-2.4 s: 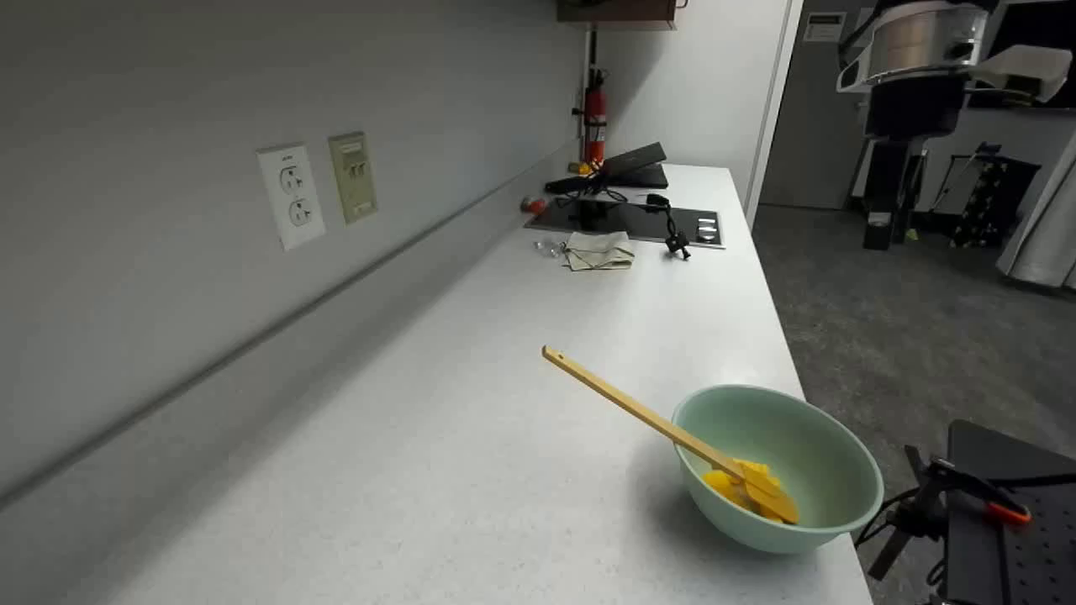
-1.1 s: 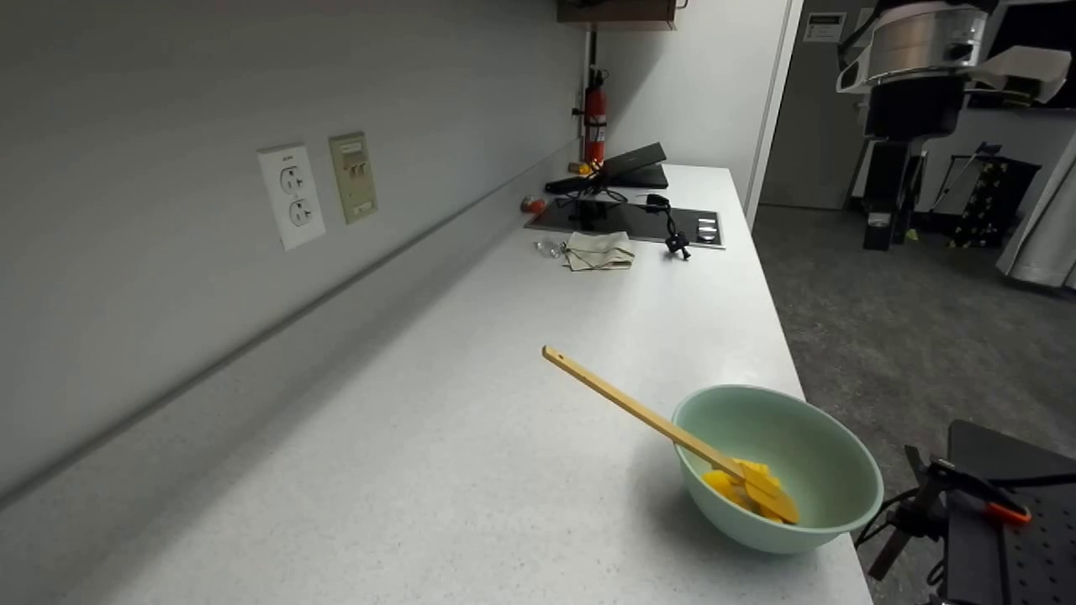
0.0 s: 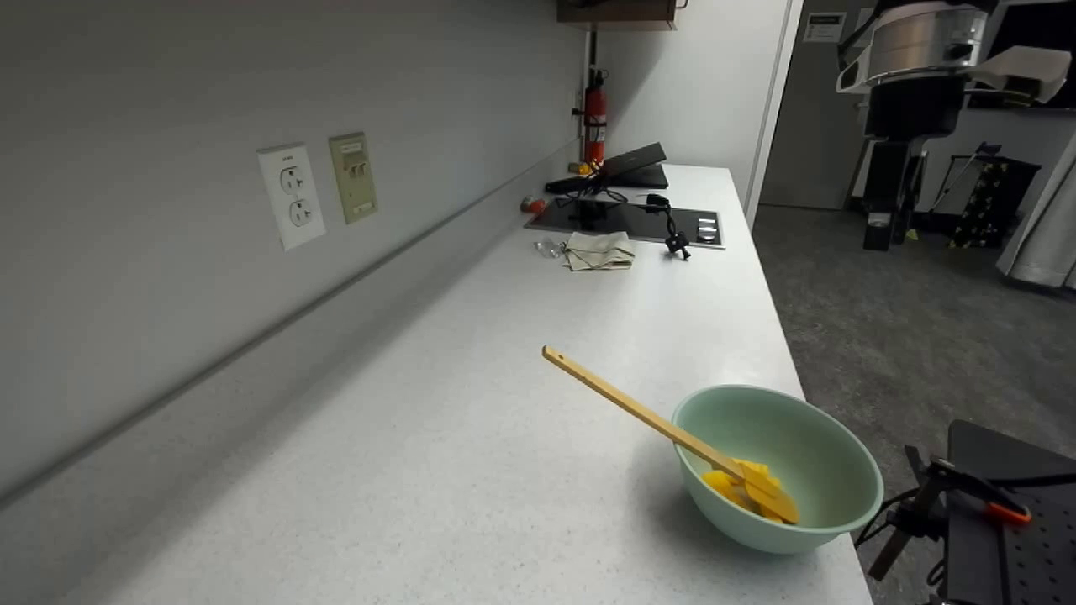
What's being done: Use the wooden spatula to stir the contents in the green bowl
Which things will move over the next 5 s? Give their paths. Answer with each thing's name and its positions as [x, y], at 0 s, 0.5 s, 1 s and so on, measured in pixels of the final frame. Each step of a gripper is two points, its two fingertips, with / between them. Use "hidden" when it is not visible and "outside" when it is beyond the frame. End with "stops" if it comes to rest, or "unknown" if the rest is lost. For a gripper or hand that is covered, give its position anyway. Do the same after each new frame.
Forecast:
gripper: [894, 243]/[877, 250] [894, 243]/[877, 250] [894, 243]/[877, 250] [894, 243]/[877, 250] [894, 248]/[879, 257] [883, 259]/[877, 277] [847, 281]/[860, 316] [781, 299]/[813, 346] [757, 309]/[797, 361] stops

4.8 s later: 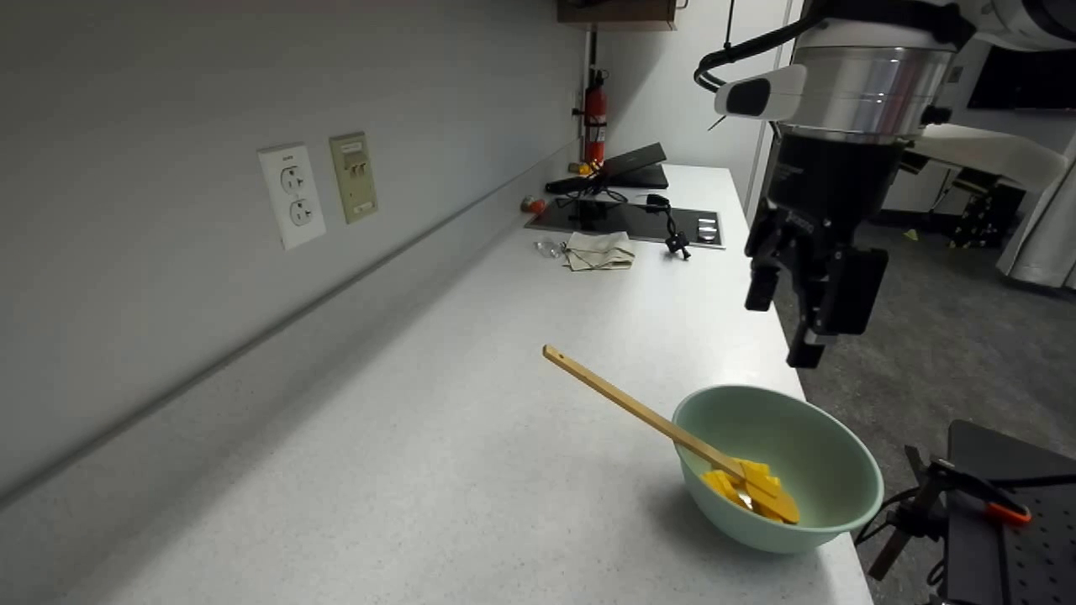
gripper: [757, 309]/[797, 361] [737, 290]/[774, 341] [677, 280]/[702, 332] [623, 299]/[633, 357] [604, 322]/[599, 387] [594, 336]/[585, 401] [578, 345]/[569, 407] [579, 355]/[569, 413] [575, 367]/[568, 404] [571, 382]/[569, 393] [566, 359]/[564, 370]

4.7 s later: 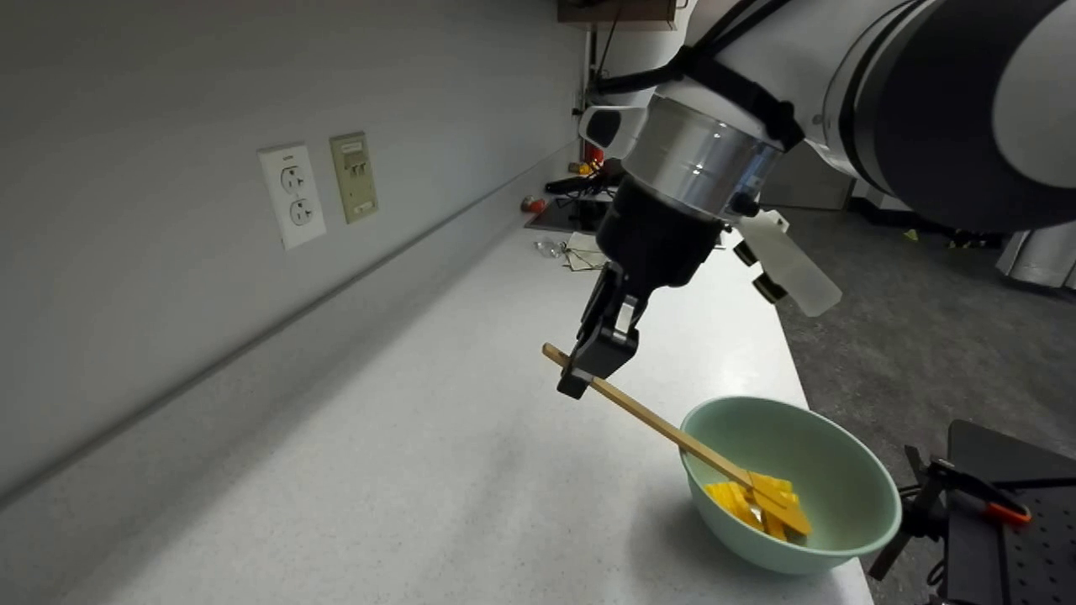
wooden spatula: [684, 442] [653, 403] [646, 392] [700, 396] [706, 363] [702, 349] [703, 367] [706, 379] [705, 368] [709, 369] [712, 379]
gripper: [571, 380]/[569, 390] [551, 333]/[549, 343] [563, 302]/[560, 311] [619, 303]/[618, 312] [649, 247]/[646, 254] [641, 244]/[638, 252] [639, 255]/[638, 264] [639, 268]/[639, 277] [639, 257]/[638, 264] [643, 257]/[641, 264] [653, 280]/[651, 287]

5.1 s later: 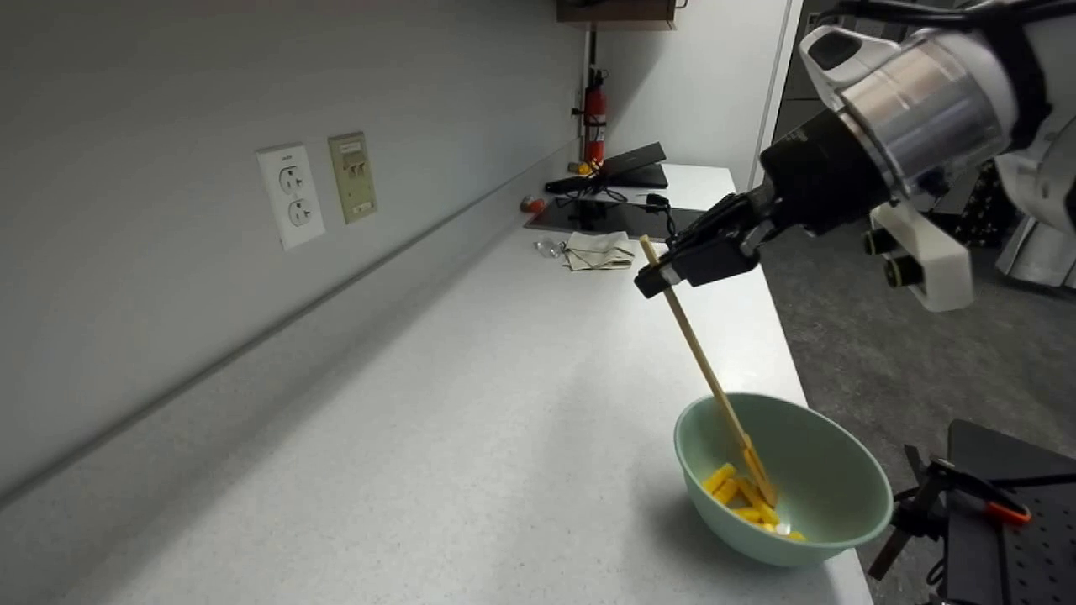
wooden spatula: [713, 382] [692, 369] [671, 356] [656, 345] [653, 336] [649, 327] [648, 333] [649, 354] [649, 354] [649, 348] [650, 343]
green bowl: [782, 479] [770, 463] [759, 446] [750, 435] [747, 434] [743, 432] stops
yellow toy fries: [746, 503] [736, 485] [726, 467] [718, 455] [715, 454] [711, 453] [709, 451] [707, 448] [707, 442] stops
gripper: [644, 282]/[642, 289] [603, 284]/[599, 289] [585, 253]/[580, 257] [573, 254]/[568, 259] [569, 264]/[564, 269] [576, 236]/[571, 240] [569, 240]/[564, 244] [566, 257]/[561, 261] [569, 274]/[565, 279] [577, 261]/[572, 266] [560, 278]/[555, 283]

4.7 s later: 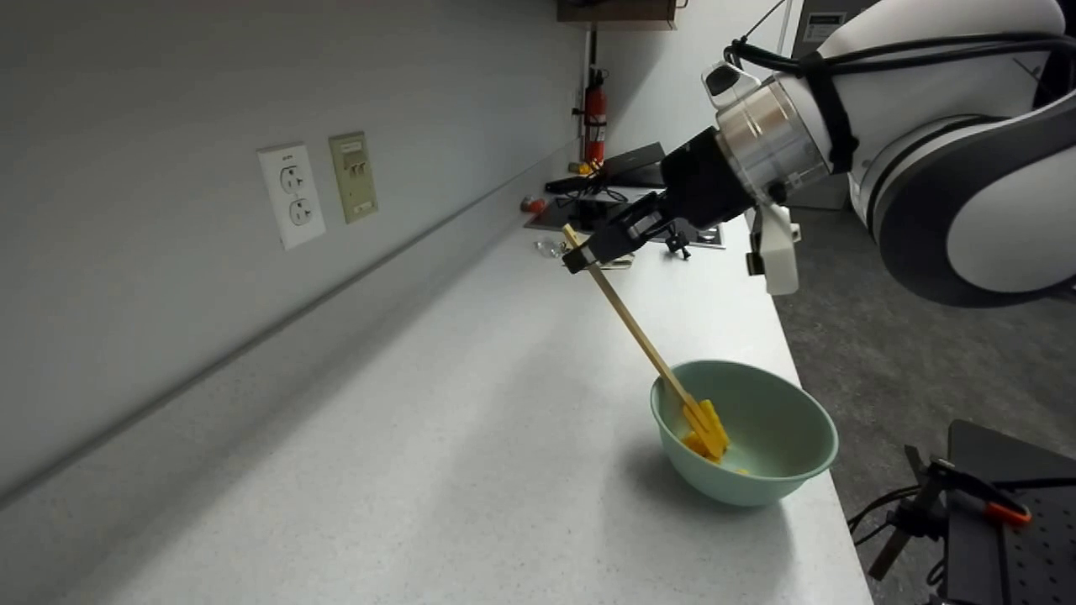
wooden spatula: [649, 348] [651, 339] [654, 329] [643, 338] [643, 325] [647, 306] [644, 326] [632, 332] [620, 337] [612, 337] [612, 326]
green bowl: [741, 432] [735, 428] [728, 423] [724, 422] [718, 418] [708, 410] stops
yellow toy fries: [706, 439] [708, 440] [710, 442] [707, 439] [702, 435] [694, 428] [694, 427] [689, 426] [684, 426] stops
gripper: [573, 262]/[568, 267] [560, 280]/[555, 285] [584, 245]/[579, 249] [572, 244]/[567, 248] [567, 247]/[562, 251] [584, 224]/[579, 227] [572, 240]/[567, 244] [564, 255]/[559, 261] [557, 248]/[553, 253] [546, 256]/[542, 262] [559, 267]/[555, 273]

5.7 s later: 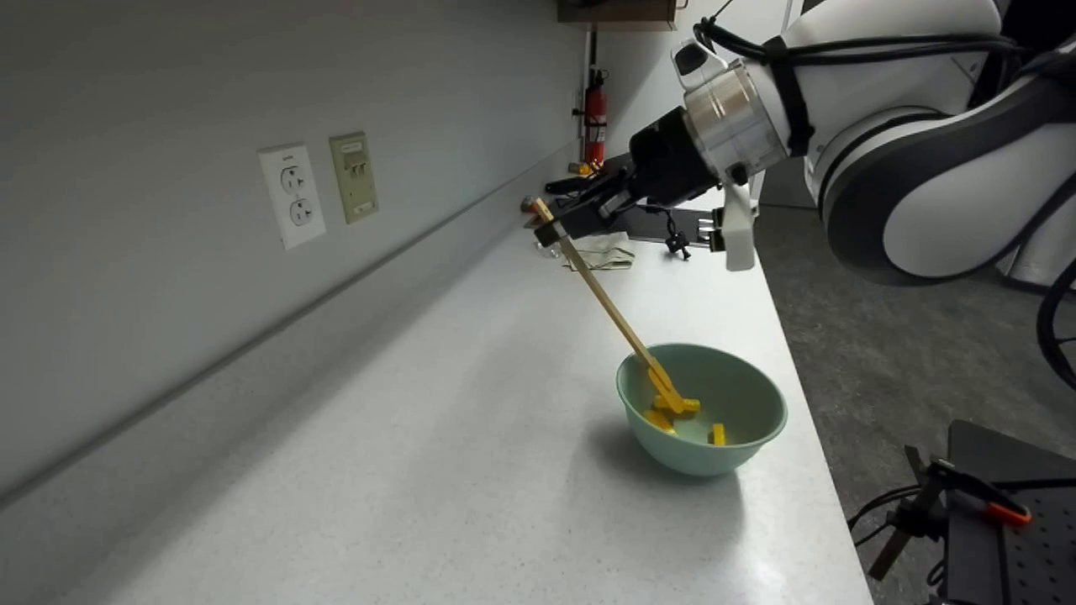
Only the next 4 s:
wooden spatula: [612, 311] [611, 326] [609, 340] [618, 360] [625, 371] stops
gripper: [545, 234]/[540, 239] [544, 222]/[539, 226] [532, 263]/[528, 269] [534, 266]/[527, 275] [564, 260]/[545, 291] [613, 275]/[592, 315] [674, 233]/[659, 272] [726, 195]/[723, 232] [754, 181]/[758, 216]

